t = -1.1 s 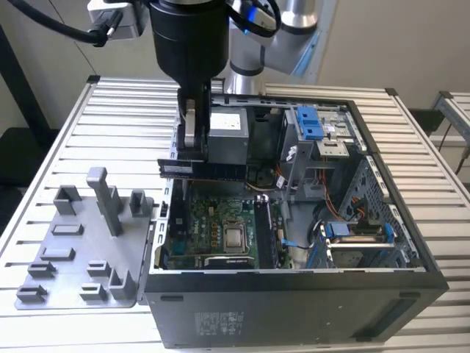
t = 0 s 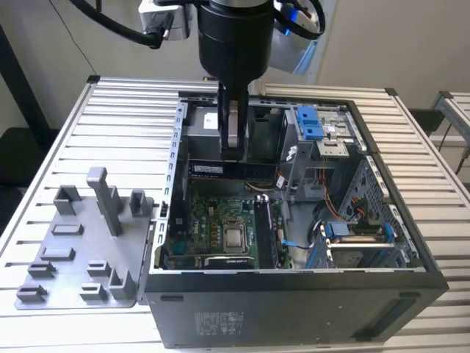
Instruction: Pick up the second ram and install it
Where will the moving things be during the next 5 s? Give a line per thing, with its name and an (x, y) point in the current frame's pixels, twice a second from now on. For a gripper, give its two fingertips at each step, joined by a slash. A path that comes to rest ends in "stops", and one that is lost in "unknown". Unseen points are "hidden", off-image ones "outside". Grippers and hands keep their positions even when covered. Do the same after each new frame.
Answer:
RAM stick: (233, 171) (246, 171) (260, 171) (274, 171) (287, 171) (288, 171) (290, 170) (291, 169) (292, 167) (291, 161) (290, 155)
black two-finger gripper: (232, 164)/(232, 161) (248, 164)/(247, 161) (263, 164)/(263, 161) (279, 164)/(278, 161) (295, 164)/(293, 161) (296, 163)/(294, 160) (297, 162)/(295, 159) (298, 162)/(296, 159) (298, 160)/(296, 157) (296, 154)/(294, 151) (294, 148)/(292, 145)

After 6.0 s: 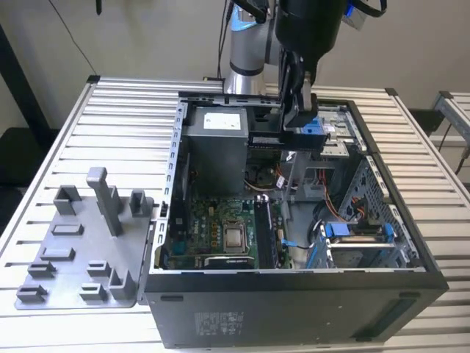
RAM stick: (287, 142) (286, 138) (285, 134) (285, 130) (284, 127) stops
black two-finger gripper: (290, 137)/(289, 134) (289, 133)/(287, 130) (287, 130)/(286, 127) (286, 126)/(285, 123) (285, 123)/(283, 120) (284, 122)/(283, 119) (284, 122)/(283, 119) stops

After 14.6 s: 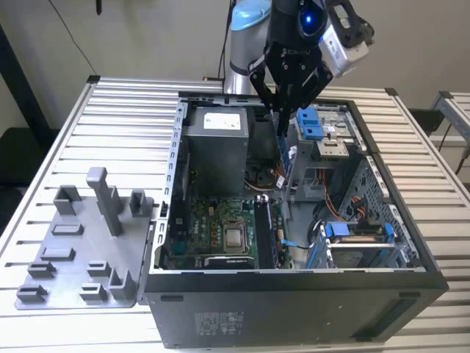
RAM stick: (282, 140) (281, 140) (281, 140) (281, 141) (281, 143) (281, 144) (281, 146) (281, 148) (281, 150) stops
black two-finger gripper: (279, 135)/(284, 135) (279, 136)/(284, 136) (279, 136)/(284, 136) (279, 136)/(284, 136) (279, 138)/(284, 138) (278, 139)/(283, 139) (278, 141)/(283, 141) (278, 143)/(283, 143) (278, 145)/(283, 145) stops

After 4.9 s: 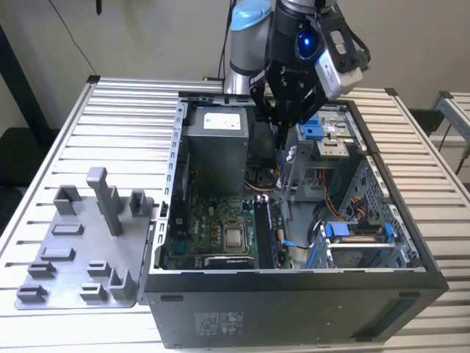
RAM stick: (280, 153) (280, 155) (280, 156) (279, 157) (279, 158) (279, 160) (279, 161) (278, 164) (277, 167) (275, 171) (273, 175)
black two-finger gripper: (278, 148)/(283, 148) (278, 150)/(283, 150) (277, 151)/(282, 151) (277, 152)/(282, 152) (277, 153)/(282, 153) (277, 154)/(282, 154) (276, 156)/(281, 156) (275, 158)/(281, 158) (274, 161)/(279, 161) (272, 165)/(278, 165) (271, 168)/(276, 168)

